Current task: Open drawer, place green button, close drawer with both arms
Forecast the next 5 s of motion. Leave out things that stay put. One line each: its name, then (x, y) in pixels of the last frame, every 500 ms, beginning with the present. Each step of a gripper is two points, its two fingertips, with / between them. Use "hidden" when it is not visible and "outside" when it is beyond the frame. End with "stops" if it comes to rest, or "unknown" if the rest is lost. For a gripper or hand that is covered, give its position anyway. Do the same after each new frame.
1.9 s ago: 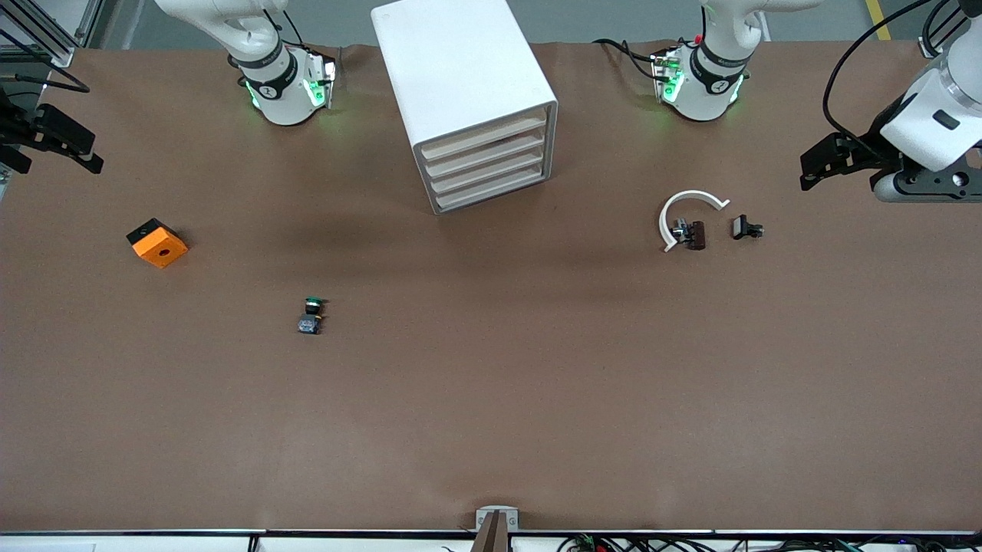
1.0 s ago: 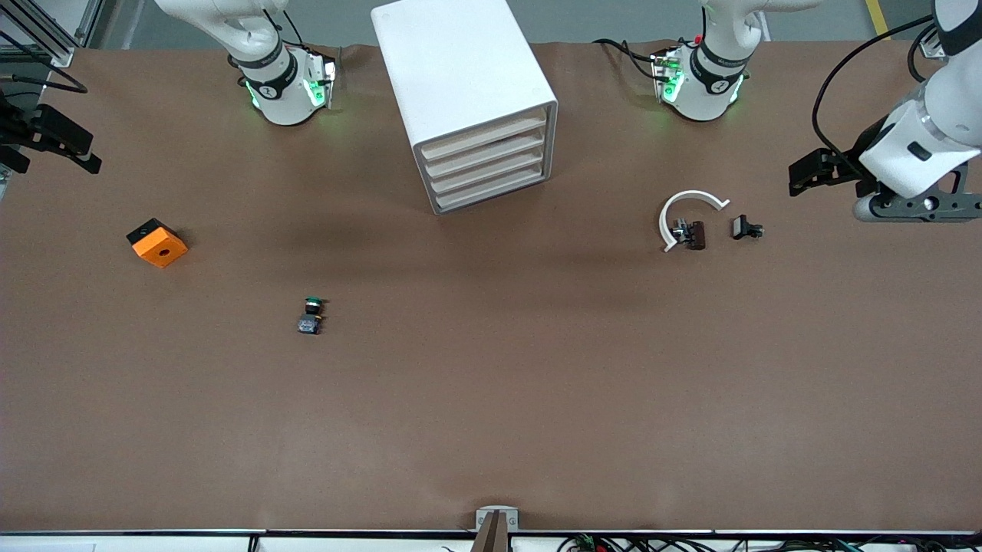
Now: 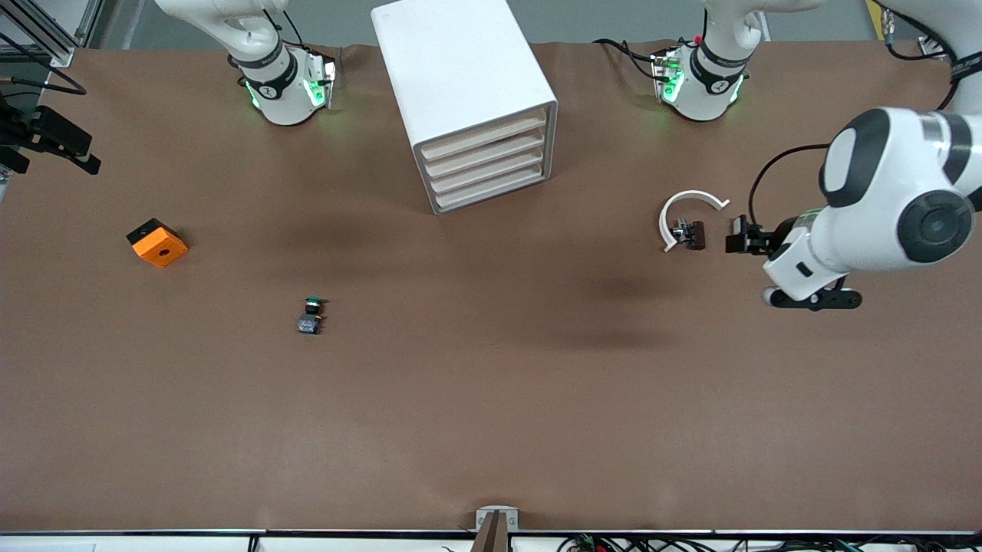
robot's left gripper: (732, 247)/(783, 247) (688, 259)/(736, 252) (665, 261)/(710, 246) (642, 260)/(681, 236) (608, 248)/(636, 217) (579, 232)/(601, 199) (559, 225)/(575, 192) (546, 217)/(557, 184) (539, 212)/(545, 182) (531, 198)/(534, 171) (525, 180)/(527, 158)
robot's right gripper: (28, 167)/(95, 168) (27, 169)/(94, 170) (22, 169)/(90, 170) (44, 193)/(109, 193) (69, 218)/(130, 218) (75, 232)/(136, 233) (117, 243)/(172, 249) (209, 275)/(256, 282) (244, 297)/(287, 303) (278, 319)/(318, 323) (286, 318)/(324, 322)

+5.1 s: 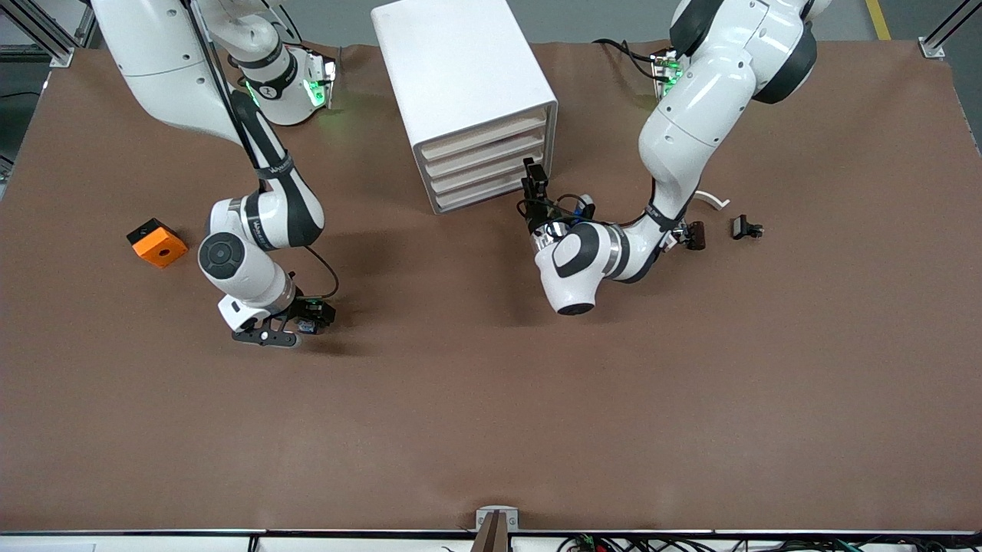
green push button: (311, 316) (311, 317) (310, 317) (309, 317) (324, 306) (373, 274) (435, 228) (469, 189) (481, 195) (492, 201) (504, 204)
white drawer: (474, 149) (474, 149) (474, 149) (476, 152) (480, 160) (485, 168) (490, 178) (496, 189) stops
robot's left gripper: (524, 177)/(526, 158) (523, 165)/(524, 153) (523, 157)/(524, 153) (526, 161)/(526, 157) (534, 177)/(535, 173) (537, 182)/(537, 178) (543, 195)/(543, 192) (550, 210)/(550, 207) (551, 215)/(552, 208) (557, 229)/(558, 206) (558, 231)/(560, 208)
robot's right gripper: (286, 318)/(324, 322) (287, 316)/(325, 320) (298, 320)/(318, 322) (300, 321)/(316, 324) (305, 313)/(323, 319) (376, 276)/(391, 287) (421, 223)/(435, 236) (463, 175)/(473, 191) (471, 175)/(478, 192) (487, 196)/(491, 213) (500, 201)/(503, 217)

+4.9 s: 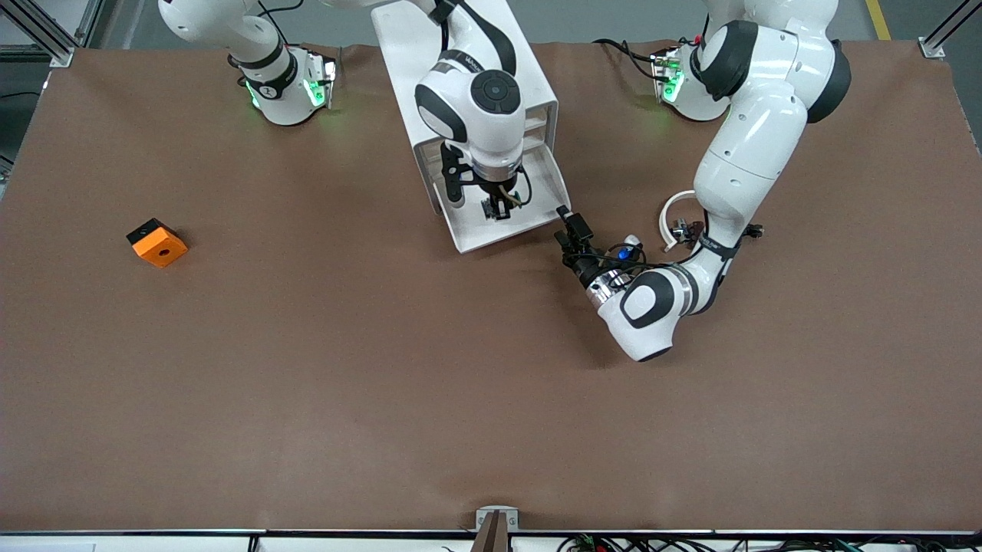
green push button: (500, 205) (514, 201) (526, 198) (533, 197) (535, 196) (535, 196) (535, 196) (535, 196) (535, 196) hidden hidden
robot's left gripper: (557, 230)/(559, 207) (563, 235)/(568, 211) (570, 239)/(585, 209) (584, 247)/(612, 216) (586, 292)/(614, 261) (586, 318)/(618, 288) (584, 317)/(619, 291) (538, 300)/(577, 282) (497, 270)/(537, 258) (500, 260)/(538, 248) (495, 248)/(533, 235)
robot's right gripper: (495, 201)/(498, 217) (513, 196)/(517, 212) (523, 192)/(527, 208) (530, 189)/(534, 205) (528, 181)/(537, 215) (496, 206)/(517, 241) (426, 228)/(463, 257) (291, 256)/(341, 273) (115, 262)/(171, 267) (19, 241)/(81, 241) (1, 236)/(66, 234)

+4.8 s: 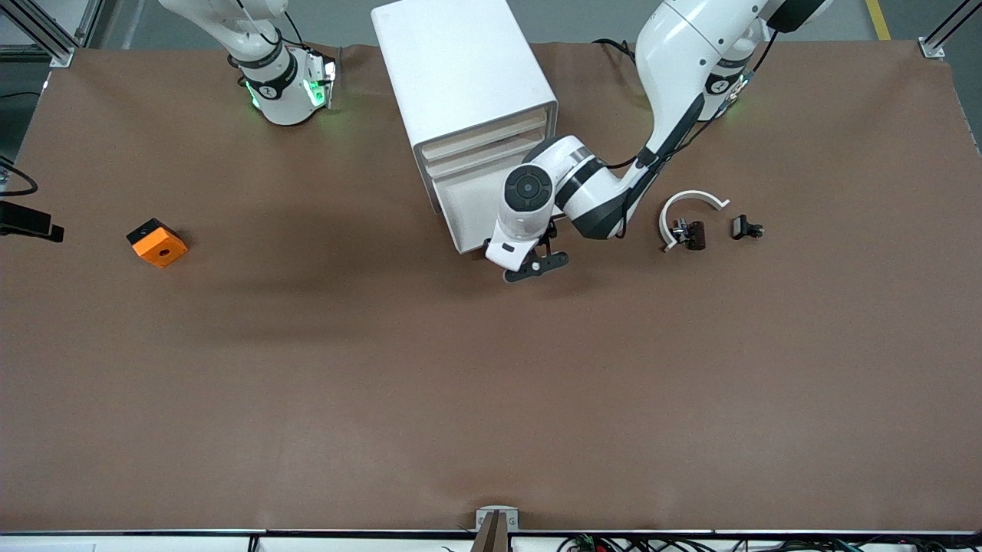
white drawer: (497, 192) (493, 183) (489, 175) (483, 166) (478, 156) (474, 149) stops
robot's left gripper: (498, 254)/(536, 241) (493, 243)/(530, 231) (487, 232)/(524, 219) (481, 218)/(517, 205) (474, 208)/(510, 194) (469, 195)/(504, 180) (467, 191)/(502, 175) (468, 191)/(502, 174) (466, 192)/(501, 176) (484, 224)/(519, 207) (507, 254)/(541, 233)
robot's right gripper: outside/(58, 235) (19, 214)/(87, 212) (34, 201)/(100, 201) (18, 189)/(84, 188) (11, 183)/(78, 183) outside/(63, 179) (4, 181)/(75, 181) (23, 166)/(90, 166) stops

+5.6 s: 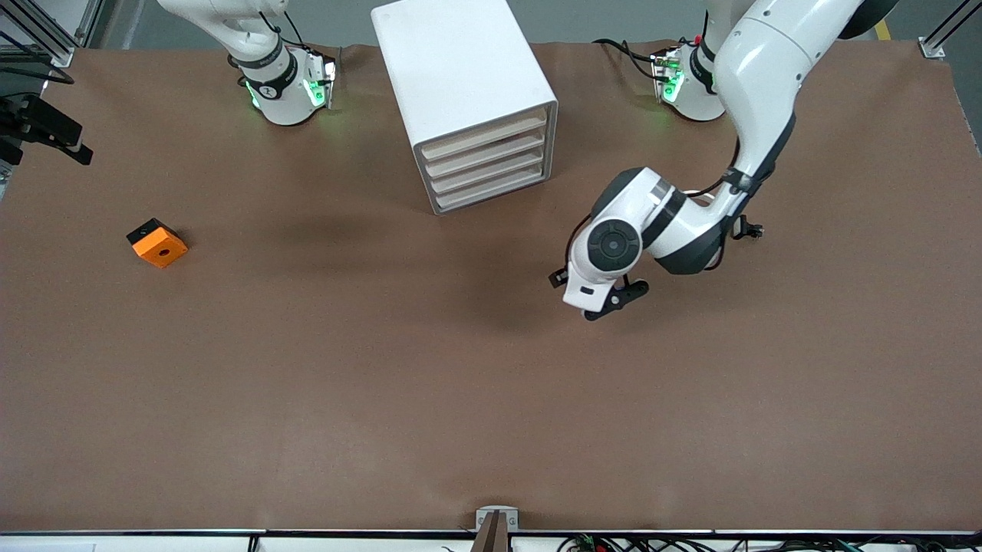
robot's left gripper: (563, 276)/(600, 256) (613, 275)/(654, 259) (644, 268)/(689, 258) (655, 263)/(701, 256) (689, 254)/(737, 251) (739, 225)/(789, 225) (767, 197)/(820, 196) (781, 184)/(837, 182) (798, 169)/(858, 167) (813, 159)/(876, 156) (813, 158)/(876, 156)

